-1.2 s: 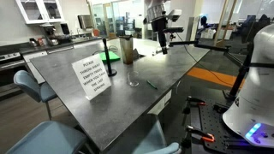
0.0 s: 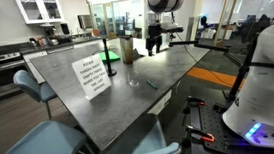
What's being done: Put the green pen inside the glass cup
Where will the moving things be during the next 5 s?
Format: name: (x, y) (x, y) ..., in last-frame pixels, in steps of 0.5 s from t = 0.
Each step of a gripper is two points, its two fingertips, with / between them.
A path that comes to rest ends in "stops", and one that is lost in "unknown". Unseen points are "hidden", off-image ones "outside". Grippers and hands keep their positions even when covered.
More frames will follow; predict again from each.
green pen: (152, 85) (152, 85) (152, 85) (152, 85) (152, 85) (151, 81) (149, 77) (140, 66) (133, 66) (133, 69) (132, 71)
gripper: (157, 53)/(150, 56) (156, 65)/(147, 68) (157, 76)/(148, 79) (155, 78)/(146, 82) (152, 81)/(147, 84) (150, 82)/(149, 83) (147, 74)/(146, 75) (139, 62)/(137, 62) (132, 60)/(130, 60) (131, 63)/(130, 63) (131, 65)/(129, 65)

